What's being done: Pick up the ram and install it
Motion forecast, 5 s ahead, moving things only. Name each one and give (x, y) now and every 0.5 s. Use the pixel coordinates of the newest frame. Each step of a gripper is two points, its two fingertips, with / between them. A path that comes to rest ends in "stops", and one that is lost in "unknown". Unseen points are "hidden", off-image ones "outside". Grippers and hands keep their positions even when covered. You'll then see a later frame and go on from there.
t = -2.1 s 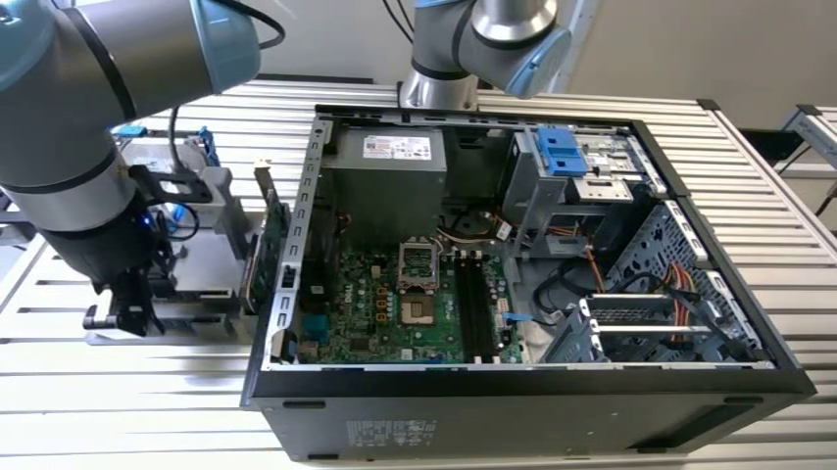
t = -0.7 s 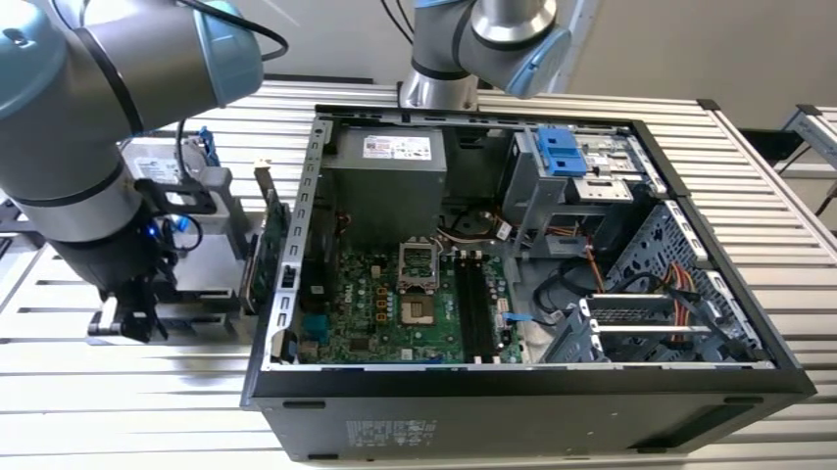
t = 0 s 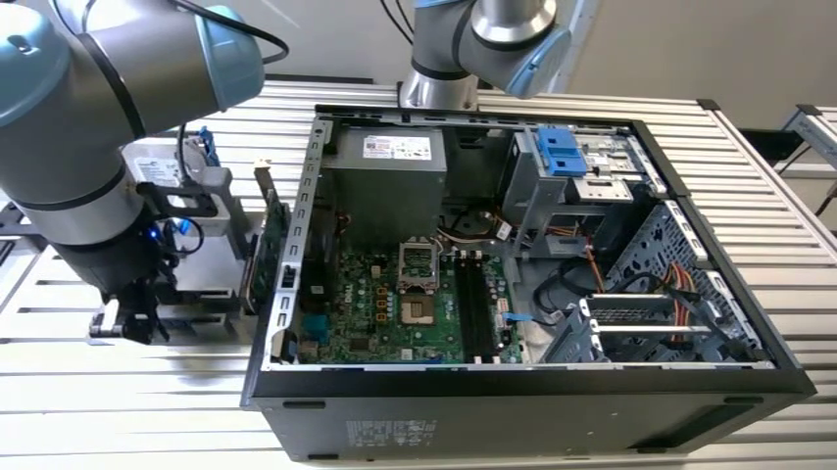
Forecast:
gripper: (175, 285)/(152, 352) (175, 285)/(152, 352) (175, 285)/(152, 352) (175, 285)/(152, 352) (168, 323)/(168, 323) (168, 323)/(168, 323) (168, 323)/(168, 323) (167, 321)/(167, 321) (165, 318)/(165, 318) stops

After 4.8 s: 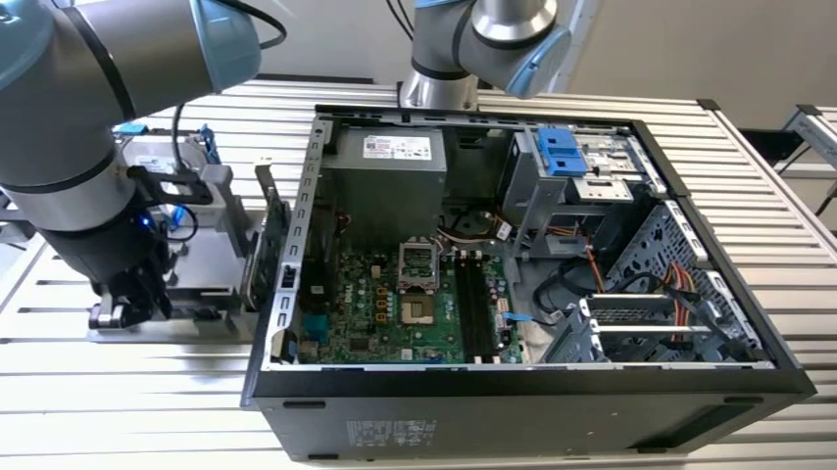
RAM stick: (156, 311) (154, 309) (153, 307) (151, 305) (150, 303) (148, 302) (146, 299) (144, 296) (141, 293) (138, 291) (136, 288)
gripper: (162, 315)/(162, 315) (161, 313)/(161, 313) (160, 312)/(160, 312) (159, 310)/(159, 310) (158, 308)/(158, 308) (156, 306)/(156, 306) (153, 303)/(153, 303) (151, 300)/(151, 300) (149, 296)/(149, 296) (146, 293)/(146, 293) (144, 290)/(144, 290)

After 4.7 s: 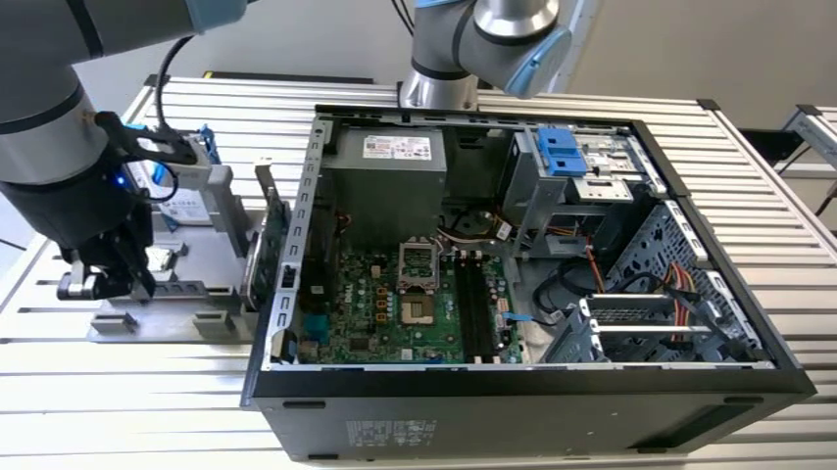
RAM stick: (137, 290) (135, 287) (132, 284) (130, 281) (127, 277) (124, 274) (121, 270) (118, 266) (115, 263) (112, 259) (110, 256)
gripper: (145, 292)/(145, 292) (143, 289)/(143, 289) (141, 286)/(141, 286) (139, 283)/(139, 283) (136, 280)/(136, 280) (133, 276)/(133, 276) (130, 272)/(130, 272) (128, 269)/(128, 269) (125, 265)/(125, 265) (123, 262)/(123, 262) (121, 259)/(121, 259)

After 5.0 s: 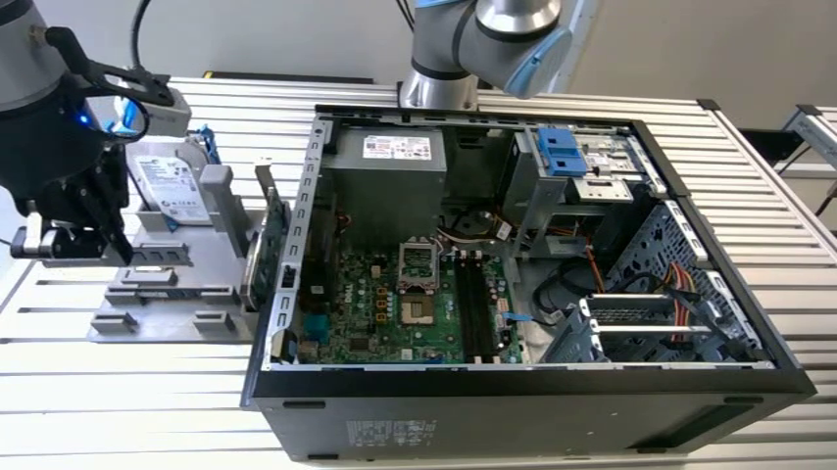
RAM stick: (110, 256) (108, 254) (106, 251) (104, 249) (101, 246) (99, 243) (95, 240) (92, 235) (88, 231) (84, 226) (80, 221)
gripper: (121, 259)/(121, 259) (118, 256)/(118, 256) (117, 254)/(117, 254) (115, 252)/(115, 252) (113, 249)/(113, 249) (111, 247)/(111, 247) (108, 243)/(108, 243) (105, 238)/(105, 238) (101, 233)/(101, 233) (98, 229)/(98, 229) (94, 223)/(94, 223)

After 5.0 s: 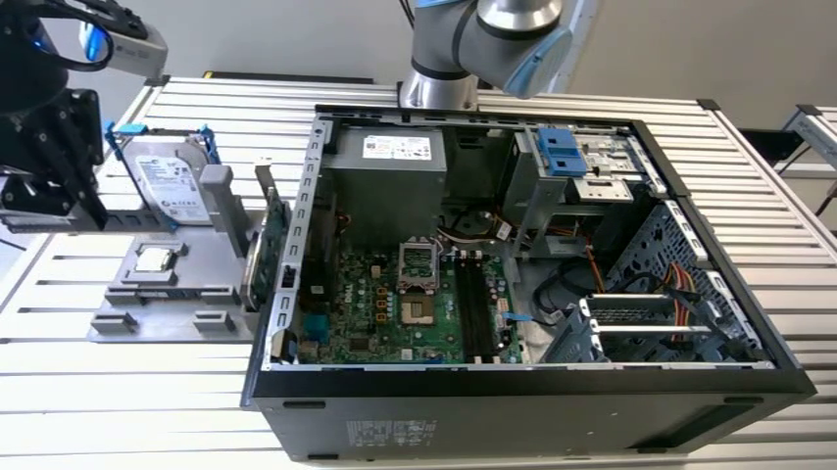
RAM stick: (80, 221) (77, 217) (74, 213) (73, 211) (72, 209) (70, 207) (70, 205) (75, 205) (84, 205) (94, 205) (104, 205)
gripper: (94, 223)/(94, 223) (90, 219)/(90, 219) (87, 214)/(87, 214) (84, 210)/(84, 210) (83, 209)/(83, 209) (83, 209)/(83, 209) (83, 209)/(83, 209) (90, 208)/(90, 208) (98, 208)/(98, 208) (108, 208)/(108, 208) (117, 208)/(117, 208)

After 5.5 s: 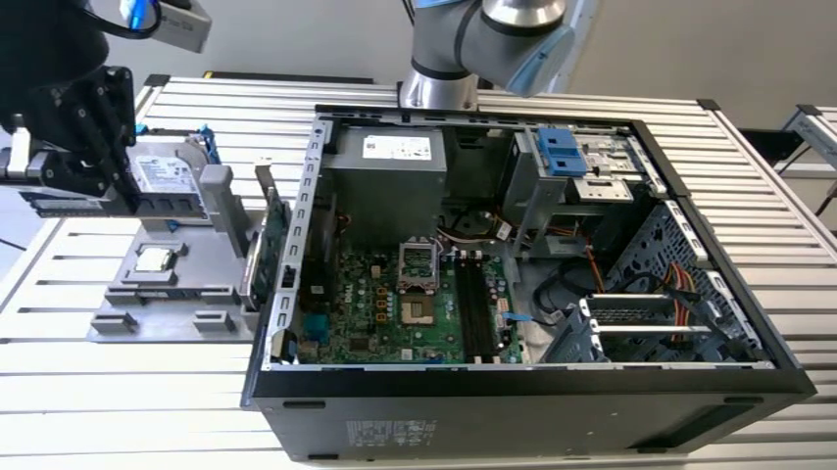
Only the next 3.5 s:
RAM stick: (114, 205) (124, 205) (135, 205) (149, 205) (162, 205) (175, 205) (187, 205) (197, 205)
gripper: (127, 208)/(127, 208) (138, 208)/(138, 208) (149, 208)/(149, 208) (161, 208)/(161, 208) (174, 208)/(174, 208) (186, 208)/(186, 208) (199, 208)/(199, 208) (210, 208)/(210, 208)

